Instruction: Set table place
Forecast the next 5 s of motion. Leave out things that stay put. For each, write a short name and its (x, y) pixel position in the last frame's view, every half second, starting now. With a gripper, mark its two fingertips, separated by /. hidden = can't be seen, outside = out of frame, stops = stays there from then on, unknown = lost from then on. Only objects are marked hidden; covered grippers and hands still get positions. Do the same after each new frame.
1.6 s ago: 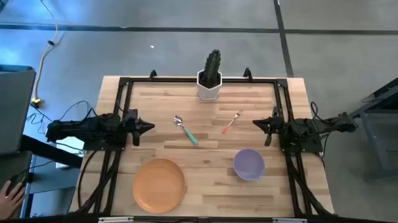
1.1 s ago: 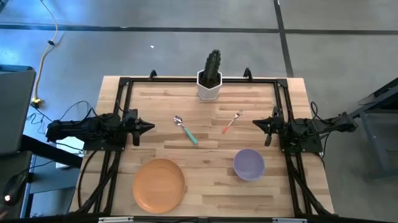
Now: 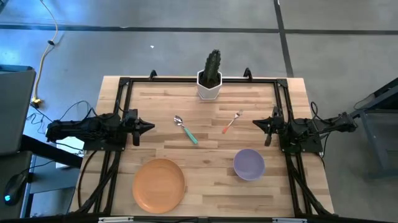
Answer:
robot's left gripper: (155, 126)/(155, 126) (155, 126)/(155, 126) (154, 117)/(154, 117) (155, 112)/(155, 112) (165, 123)/(165, 123) (160, 131)/(160, 131) (154, 137)/(156, 143) (160, 148)/(161, 157) (160, 155)/(160, 164) stops
robot's right gripper: (252, 122)/(252, 122) (252, 121)/(252, 121) (253, 120)/(253, 120) (256, 112)/(256, 112) (262, 104)/(262, 104) (261, 96)/(261, 96) (255, 97)/(256, 96) (256, 99)/(257, 97) stops

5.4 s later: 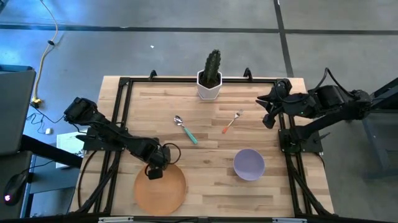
orange plate: (160, 188) (170, 183) (180, 179) (188, 175) stops
robot's left gripper: (159, 161)/(159, 162) (174, 154)/(174, 154) (177, 153)/(177, 153) (177, 152)/(178, 154) (182, 145)/(182, 147) (184, 138)/(184, 139) (181, 132)/(181, 133) (177, 131)/(178, 133) (183, 140)/(183, 140) (182, 139)/(182, 139) (187, 132)/(187, 132)
robot's right gripper: (256, 100)/(257, 98) (256, 100)/(257, 98) (256, 100)/(257, 98) (256, 100)/(257, 98) (256, 100)/(257, 98) (257, 101)/(258, 99) (252, 111)/(254, 109) (225, 125)/(225, 125) (232, 119)/(232, 119) (237, 113)/(237, 113) (237, 113)/(237, 113)

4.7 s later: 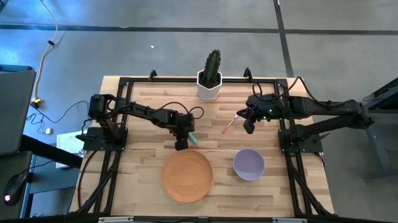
spoon with teal handle: (186, 129) (187, 129) (188, 128) (188, 127) (188, 127) (188, 127) (189, 124) (188, 115) (186, 111) stops
robot's left gripper: (186, 137)/(186, 137) (190, 129)/(190, 129) (191, 133)/(191, 133) (190, 129)/(190, 129) (189, 134)/(189, 134) (189, 136)/(189, 136) (192, 130)/(192, 130) (196, 119)/(196, 119) (190, 136)/(190, 138) (185, 146)/(184, 155) (184, 148)/(183, 157)

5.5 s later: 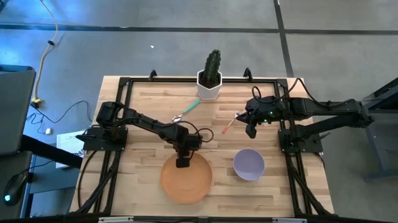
orange plate: (186, 177) (199, 160) (201, 157) stops
purple bowl: (249, 164) (249, 164) (249, 164) (249, 164) (249, 164) (249, 164) (249, 164) (245, 162) (238, 159) (220, 156) (208, 156)
robot's left gripper: (186, 154)/(186, 154) (193, 137)/(193, 137) (194, 132)/(195, 136) (196, 128)/(198, 136) (195, 123)/(197, 132) (192, 123)/(195, 132) (193, 123)/(195, 132) (193, 123)/(195, 132) (191, 125)/(194, 134) (181, 122)/(183, 131) (177, 121)/(179, 131)
robot's right gripper: (236, 118)/(236, 118) (236, 118)/(236, 118) (237, 118)/(237, 118) (256, 119)/(256, 119) (264, 140)/(265, 139) (258, 148)/(261, 143) (252, 153)/(255, 147) (250, 152)/(250, 152) (241, 145)/(241, 145) (221, 137)/(221, 137) (209, 142)/(209, 142)

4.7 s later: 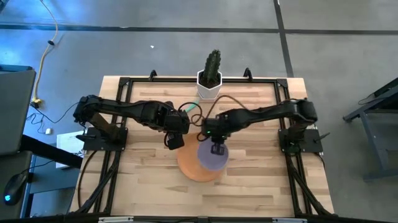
purple bowl: (213, 155) (205, 156) stops
robot's left gripper: (177, 122)/(180, 131) (177, 121)/(179, 131) (177, 121)/(179, 131) (177, 121)/(179, 131) (179, 113)/(183, 123) (182, 110)/(185, 118) (182, 108)/(186, 114) (183, 106)/(186, 112) (183, 107)/(186, 114) (182, 110)/(185, 115) (183, 113)/(183, 114)
robot's right gripper: (213, 140)/(213, 140) (207, 143)/(207, 143) (205, 145)/(206, 145) (203, 146)/(204, 143) (219, 129)/(219, 126) (249, 113)/(250, 110) (260, 111)/(262, 109) stops

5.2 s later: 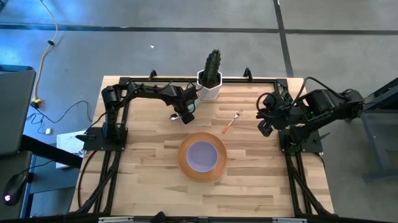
spoon with teal handle: (184, 111) (192, 114) (199, 117) (200, 120) (195, 135) (195, 143) (197, 144) stops
robot's left gripper: (183, 114)/(183, 114) (184, 116)/(184, 117) (191, 121)/(191, 122) (192, 119)/(192, 120) (187, 136)/(187, 137) (187, 142)/(187, 142) (188, 141)/(188, 142) stops
robot's right gripper: (258, 113)/(259, 111) (255, 110)/(255, 110) (234, 124)/(234, 124) (224, 124)/(224, 123) (236, 113)/(236, 112) (214, 124)/(213, 123) (206, 128)/(206, 128) (205, 133)/(204, 133) (207, 137)/(207, 136) (205, 146)/(205, 144) (202, 142)/(201, 141)

